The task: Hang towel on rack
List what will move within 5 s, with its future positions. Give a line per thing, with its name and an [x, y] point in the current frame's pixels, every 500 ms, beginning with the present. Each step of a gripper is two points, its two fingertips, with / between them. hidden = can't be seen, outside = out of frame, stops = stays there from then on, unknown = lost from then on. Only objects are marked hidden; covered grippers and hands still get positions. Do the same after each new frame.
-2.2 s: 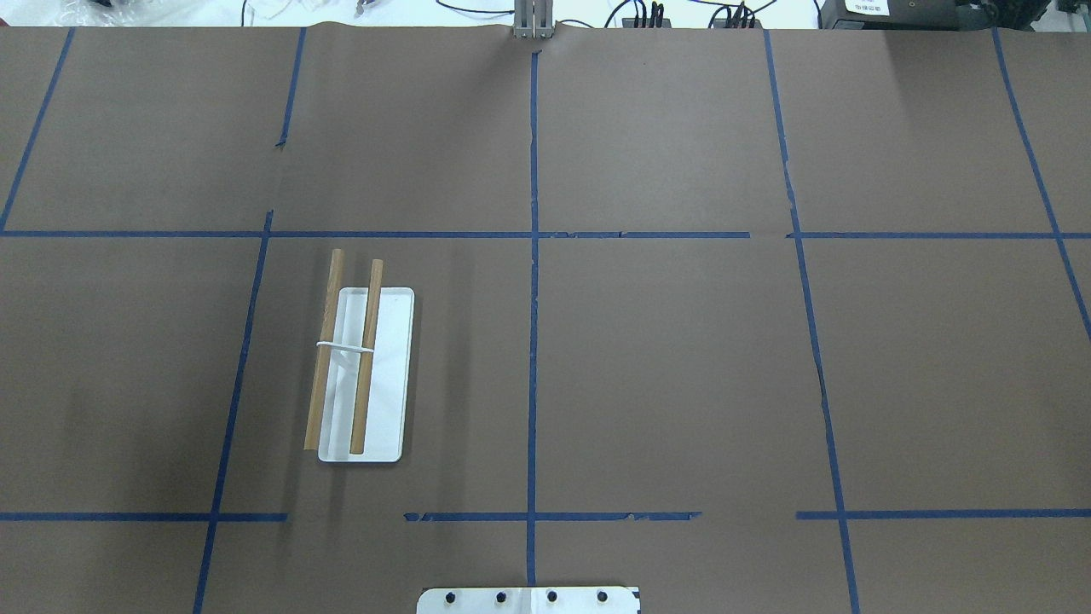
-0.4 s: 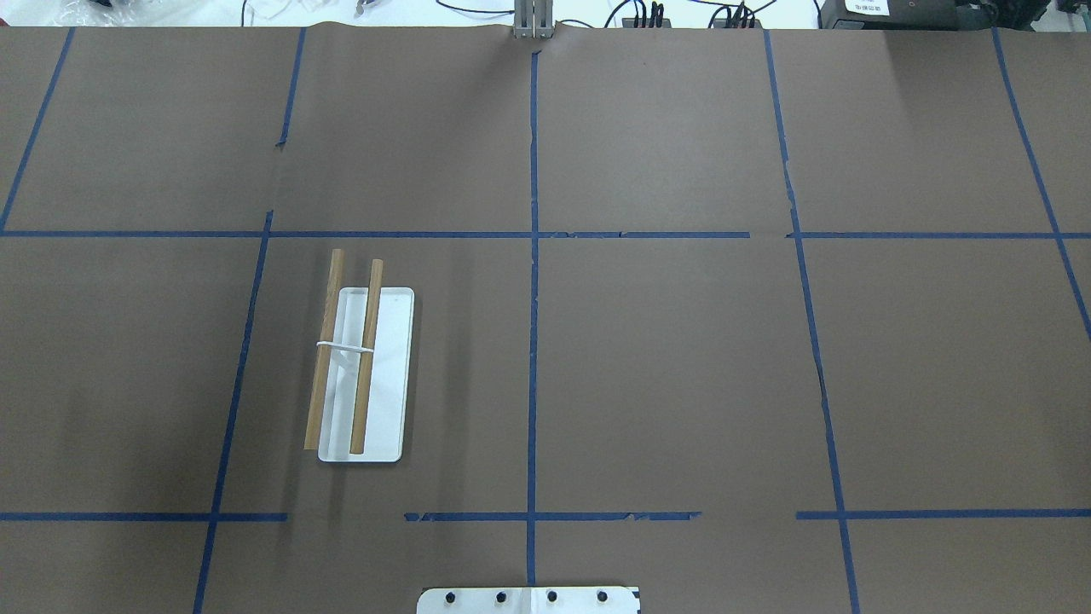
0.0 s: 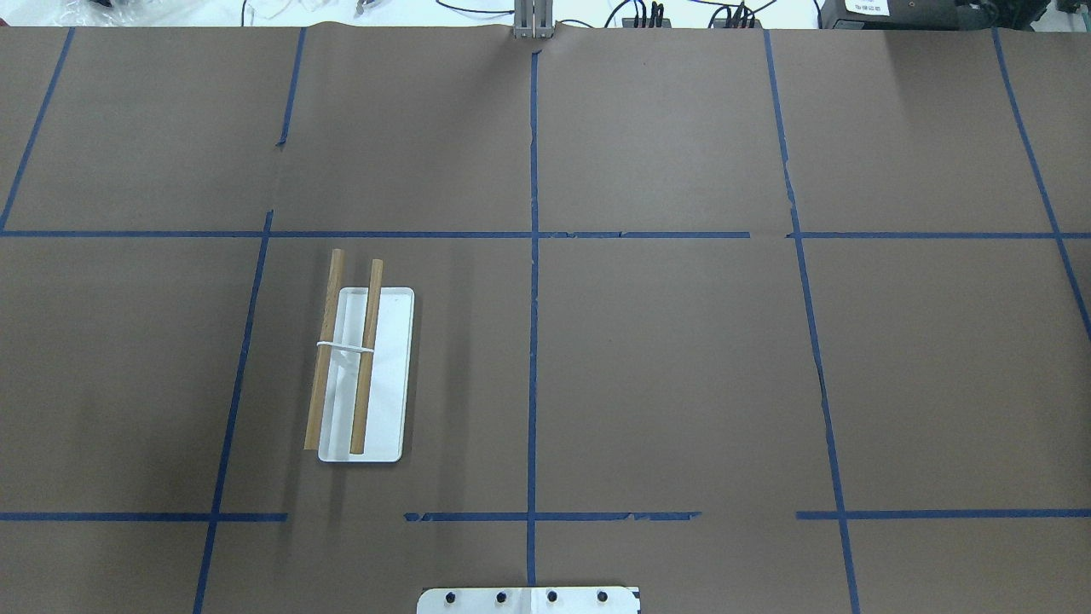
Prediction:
purple towel: hidden [1077, 268] [839, 255] [620, 253] [549, 285] [523, 294] [498, 304] [488, 306] [486, 308] stops
robot's left gripper: outside outside outside [51, 186]/[102, 171] [270, 218]/[321, 176] [345, 225]/[402, 177] [398, 249]/[454, 197] [430, 275]/[482, 227] [456, 268]/[473, 252] [463, 262]/[465, 260] [460, 263]/[462, 261]
robot's right gripper: outside outside [862, 168]/[863, 168] [641, 191]/[642, 192] [522, 237]/[523, 237] [476, 261]/[477, 261] [459, 261]/[460, 262] [457, 261]/[458, 262] [459, 263]/[460, 263] [459, 263]/[465, 265] [449, 258]/[511, 276]

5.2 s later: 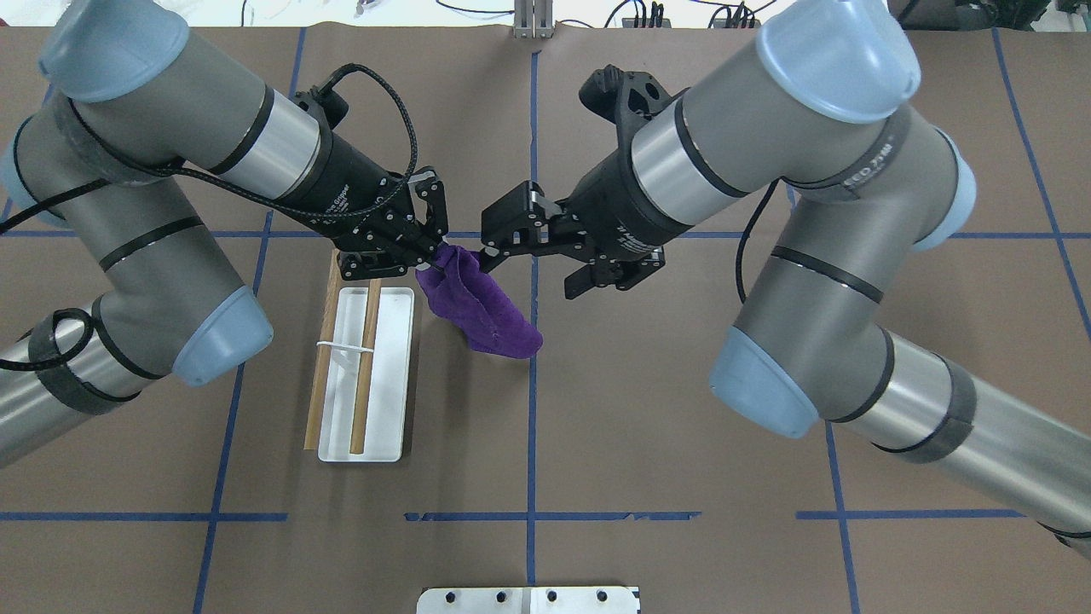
purple towel: [477, 302] [422, 343] [364, 353] [337, 348] [345, 348] [355, 349] stops
robot's left gripper: [449, 267]/[451, 265] [383, 311]/[385, 310] [299, 328]/[301, 329] [248, 328]/[249, 329] [235, 330]/[238, 331] [201, 309]/[243, 327] [98, 233]/[142, 257] outside outside outside outside
robot's right gripper: [488, 265]/[565, 289] [584, 263]/[655, 289] [606, 258]/[676, 283] [624, 252]/[692, 275] [632, 255]/[700, 277] [680, 247]/[746, 271] [840, 236]/[900, 252] [1018, 237]/[1075, 236] outside outside outside

